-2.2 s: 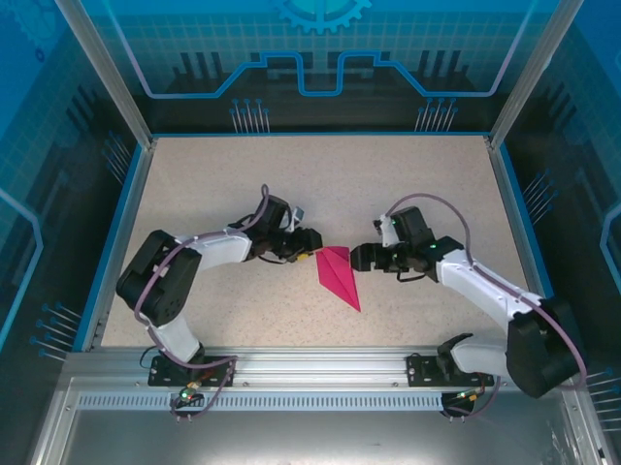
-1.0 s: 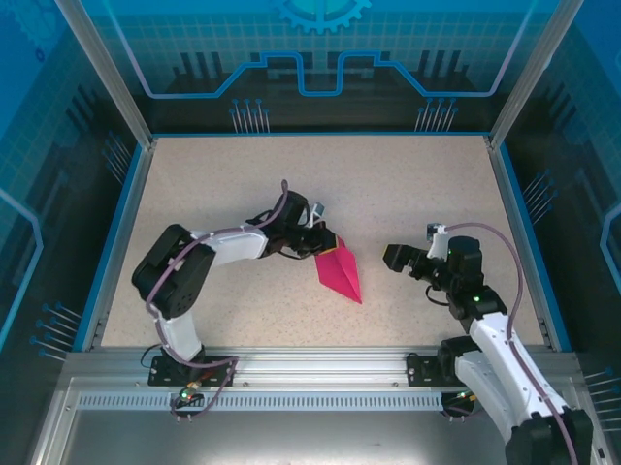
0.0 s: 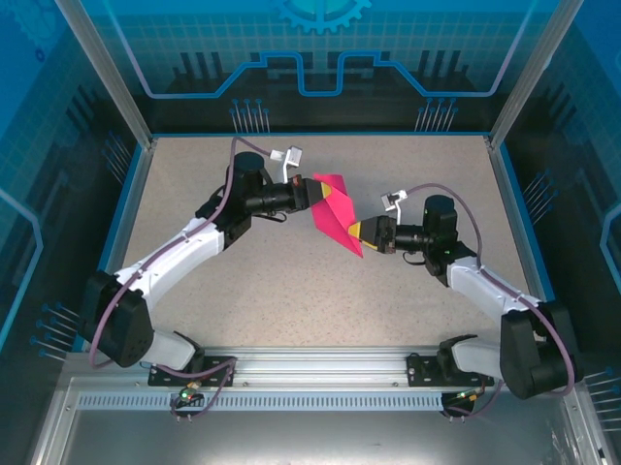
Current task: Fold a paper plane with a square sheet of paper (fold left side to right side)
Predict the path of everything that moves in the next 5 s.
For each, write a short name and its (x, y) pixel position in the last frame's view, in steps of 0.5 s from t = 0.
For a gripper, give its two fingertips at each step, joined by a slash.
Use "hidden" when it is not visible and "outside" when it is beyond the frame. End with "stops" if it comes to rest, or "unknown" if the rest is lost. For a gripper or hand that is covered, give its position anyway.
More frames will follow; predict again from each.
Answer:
pink folded paper: (336, 211) (336, 210) (336, 214) (342, 224) (351, 241) (349, 246) (346, 250) (343, 254) stops
robot's left gripper: (329, 191)/(330, 191) (330, 190)/(330, 190) (329, 195)/(330, 195) (309, 203)/(323, 197) (248, 214)/(278, 207) (238, 222)/(270, 214) (243, 229)/(274, 220) (268, 240)/(295, 229) (296, 255)/(320, 245) (321, 251)/(338, 244) (330, 244)/(331, 244)
robot's right gripper: (350, 230)/(355, 236) (347, 223)/(349, 228) (348, 226)/(349, 227) (353, 225)/(353, 225) (356, 243)/(356, 243) (346, 254)/(346, 254) (332, 275)/(345, 263) (332, 251)/(363, 240) (357, 238)/(384, 243) (359, 240)/(384, 246) (356, 243)/(380, 246)

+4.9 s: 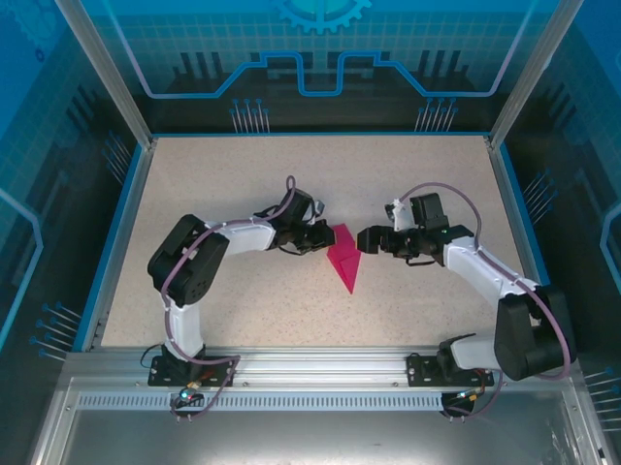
pink folded paper: (343, 255) (328, 254) (331, 256) (334, 259) (337, 262) (340, 258) (340, 260) stops
robot's left gripper: (332, 243)/(334, 243) (317, 243)/(317, 243) (320, 245)/(320, 245) (321, 248)/(321, 248) (306, 249)/(318, 248) (328, 267)/(346, 277) (339, 280)/(359, 289) (336, 283)/(346, 288) (337, 286)/(342, 289) stops
robot's right gripper: (357, 243)/(381, 247) (345, 239)/(357, 242) (339, 237)/(344, 239) (340, 240)/(341, 241) (346, 244)/(346, 244) (350, 238)/(350, 238) (348, 242)/(348, 242) (347, 246)/(347, 246) (347, 248)/(347, 248) (347, 248)/(348, 249) (363, 221)/(378, 229)

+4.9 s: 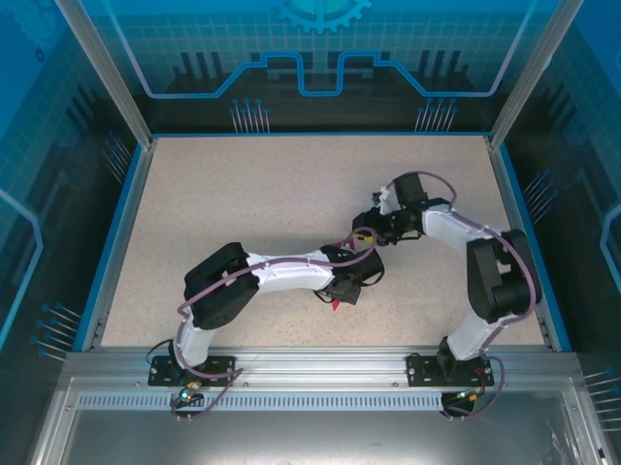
robot's left gripper: (339, 291)/(340, 291) (342, 281)/(342, 281) (341, 279)/(342, 279) (340, 279)/(340, 279) (338, 279)/(338, 279) (338, 280)/(338, 280) (338, 281)/(339, 280) (330, 274)/(337, 271) (324, 264)/(332, 260) (332, 260)/(334, 259) (331, 258)/(331, 258)
robot's right gripper: (351, 233)/(359, 238) (372, 232)/(390, 243) (367, 254)/(382, 262) (352, 260)/(364, 264) (342, 259)/(353, 263) (338, 256)/(348, 260) (337, 255)/(347, 259) (337, 255)/(347, 259) (337, 255)/(347, 259) (337, 255)/(347, 259) (334, 242)/(347, 248)

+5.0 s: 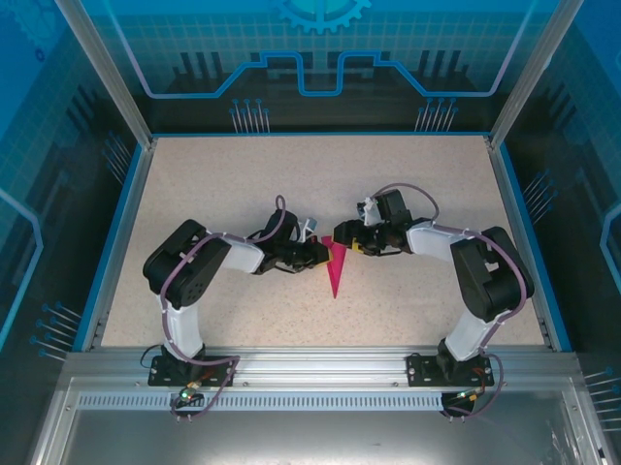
robot's right gripper: (333, 239)/(347, 246) (332, 238)/(348, 246) (330, 239)/(346, 246) (328, 239)/(345, 247) (327, 240)/(345, 247) (334, 234)/(344, 238) (330, 242)/(336, 244) (333, 245)/(339, 246) (335, 246)/(341, 247) (338, 251)/(343, 252) (339, 251)/(343, 252)

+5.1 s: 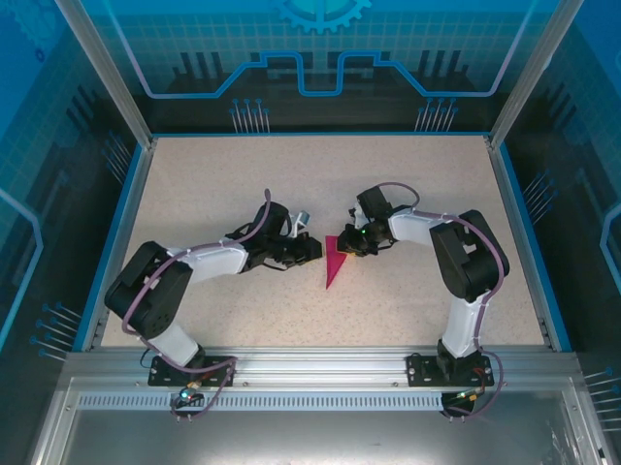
robot's left gripper: (322, 255)/(324, 255) (342, 269)/(343, 268) (338, 275)/(340, 274) (336, 280)/(338, 279) stops
robot's right gripper: (339, 251)/(343, 252) (339, 251)/(343, 252) (339, 251)/(343, 252) (339, 251)/(343, 252) (339, 251)/(343, 252) (338, 250)/(341, 250) (333, 259)/(336, 260) (335, 262)/(338, 263) (339, 256)/(342, 256) (348, 240)/(351, 240) (351, 233)/(354, 233)

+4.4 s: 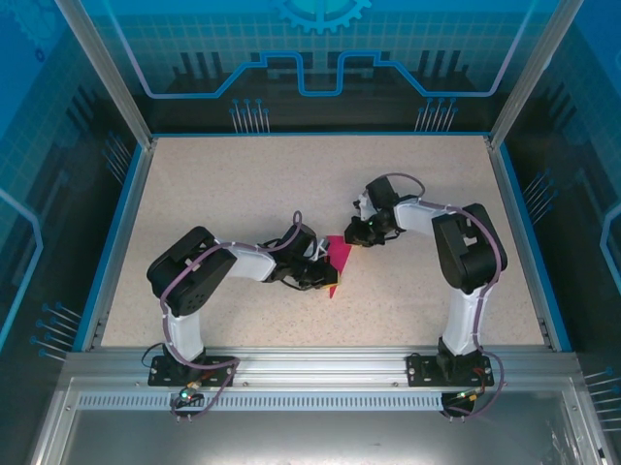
robot's left gripper: (338, 284)/(338, 284) (338, 284)/(338, 283) (338, 284)/(338, 284) (338, 285)/(339, 285) (338, 284)/(342, 283) (337, 292)/(341, 291) (337, 294)/(340, 292) (335, 296)/(338, 295) (331, 304)/(333, 303) (337, 282)/(340, 281) (336, 291)/(339, 290)
robot's right gripper: (347, 242)/(350, 243) (351, 234)/(354, 235) (359, 223)/(362, 223) (338, 256)/(341, 257) stops

